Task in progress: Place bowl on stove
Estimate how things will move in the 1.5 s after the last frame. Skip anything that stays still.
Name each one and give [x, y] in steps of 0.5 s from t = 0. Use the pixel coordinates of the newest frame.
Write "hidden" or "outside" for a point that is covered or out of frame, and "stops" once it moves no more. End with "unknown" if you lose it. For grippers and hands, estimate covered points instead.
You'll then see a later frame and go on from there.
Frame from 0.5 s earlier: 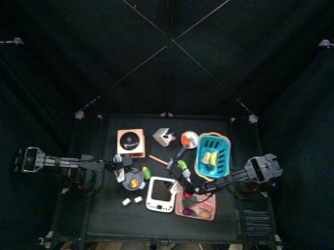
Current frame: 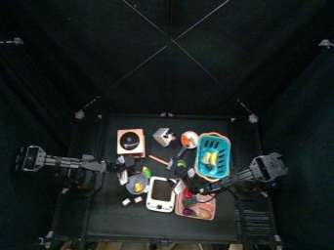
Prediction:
blue toy bowl: [136, 183] [150, 187] [156, 188] [161, 189]
orange toy food: [138, 187] [148, 187] [153, 188] [158, 189]
robot's left gripper: [136, 174] [149, 178] [157, 180] [160, 180]
robot's right gripper: [174, 177] [180, 178] [184, 178] [185, 179]

